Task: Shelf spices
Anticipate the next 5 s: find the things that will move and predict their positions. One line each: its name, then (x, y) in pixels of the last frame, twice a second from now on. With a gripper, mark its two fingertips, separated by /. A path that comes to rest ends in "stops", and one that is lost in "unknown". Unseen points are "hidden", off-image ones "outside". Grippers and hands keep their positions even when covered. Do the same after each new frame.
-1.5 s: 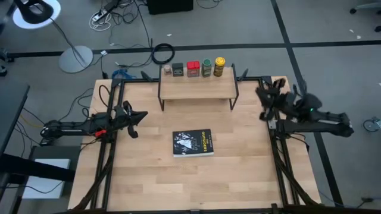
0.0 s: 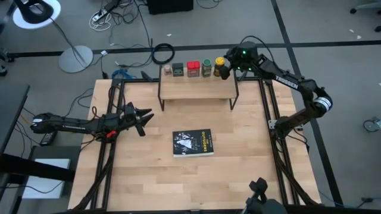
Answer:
yellow-lidded spice jar: (219, 67) (220, 66) (224, 67) (225, 88) (223, 111) (222, 122) (221, 124) stops
robot's left gripper: (152, 110)/(154, 115) (152, 111)/(155, 115) (153, 111)/(155, 116) (152, 110)/(154, 115) (152, 110)/(155, 115) (152, 108)/(154, 112) (147, 93)/(151, 101) (161, 78)/(169, 90) (160, 65)/(167, 76) (165, 64)/(171, 74) (169, 67)/(174, 76)
robot's right gripper: (214, 67)/(222, 58) (214, 67)/(218, 62) (222, 65)/(226, 60) (216, 96)/(218, 89) (216, 120)/(219, 114) (219, 125)/(222, 119) (214, 127)/(218, 118) (209, 120)/(212, 107) (215, 119)/(218, 106) stops

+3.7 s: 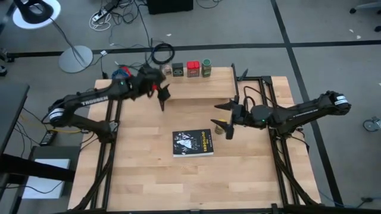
small clear pink spice jar: (167, 70) (168, 70) (168, 70) (167, 70) (164, 72) (163, 84) (164, 114) hidden hidden hidden hidden
robot's left gripper: (162, 72)/(169, 83) (162, 65)/(168, 75) (166, 65)/(172, 75) (170, 69)/(174, 75) (165, 68)/(169, 73) (170, 84)/(172, 91) (172, 120)/(174, 126) (163, 125)/(166, 130) (162, 125)/(166, 131) (165, 123)/(169, 131) (173, 120)/(177, 128)

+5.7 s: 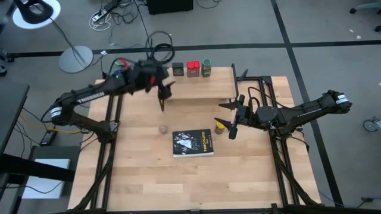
black spice tin: (178, 70) (178, 70) (178, 70) (178, 69) hidden hidden hidden hidden hidden hidden (177, 127)
robot's left gripper: (168, 67)/(174, 81) (172, 59)/(178, 72) (177, 60)/(181, 73) (178, 66)/(179, 71) (176, 69)/(177, 73) (187, 105)/(187, 110) (189, 123)/(189, 128) (180, 120)/(181, 125) (178, 122)/(179, 126) (178, 121)/(179, 128) (184, 113)/(185, 121)

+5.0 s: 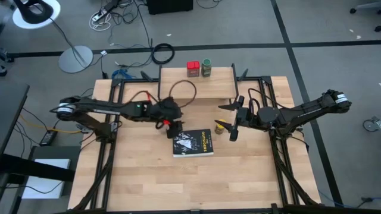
red spice tin: (193, 69) (193, 69) (193, 69) (193, 69) (194, 69) (195, 69) (189, 71) (194, 97) (197, 114) (198, 123) (198, 123)
robot's left gripper: (184, 113)/(185, 121) (180, 77)/(184, 85) (177, 61)/(184, 71) (184, 60)/(191, 70) (190, 64)/(195, 74) (191, 65)/(195, 71) (186, 67)/(188, 74) (191, 94)/(193, 102) (194, 114)/(195, 121) (195, 120)/(196, 127) (196, 119)/(198, 125)

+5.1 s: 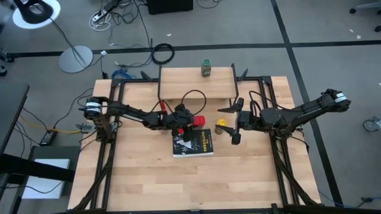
robot's left gripper: (196, 118)/(198, 124) (194, 117)/(196, 124) (194, 116)/(197, 126) (199, 115)/(202, 125) (193, 98)/(197, 109) (168, 82)/(175, 92) (158, 81)/(166, 91) stops
robot's right gripper: (216, 125)/(218, 110) (216, 125)/(218, 110) (216, 125)/(218, 110) (216, 125)/(218, 111) (218, 101)/(225, 90) (214, 78)/(222, 70) (204, 72)/(212, 64) (204, 66)/(214, 59) (203, 64)/(212, 56) (203, 66)/(212, 58) (200, 68)/(207, 61)

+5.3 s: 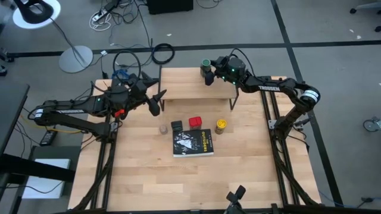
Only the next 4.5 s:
green-lidded spice jar: (205, 68) (201, 72) (202, 81) (220, 99) (228, 109) (230, 115) (232, 120) (233, 122) stops
robot's left gripper: (158, 80)/(166, 89) (158, 80)/(166, 90) (158, 81)/(166, 91) (158, 82)/(166, 91) (160, 85)/(168, 95) (165, 88)/(171, 98) stops
robot's right gripper: (200, 67)/(206, 62) (197, 71)/(202, 66) (200, 81)/(204, 75) (218, 96)/(224, 91) (227, 111)/(234, 107) (231, 114)/(239, 112) (230, 118)/(237, 117) (228, 119)/(238, 116) (228, 116)/(238, 112) (235, 103)/(246, 98)

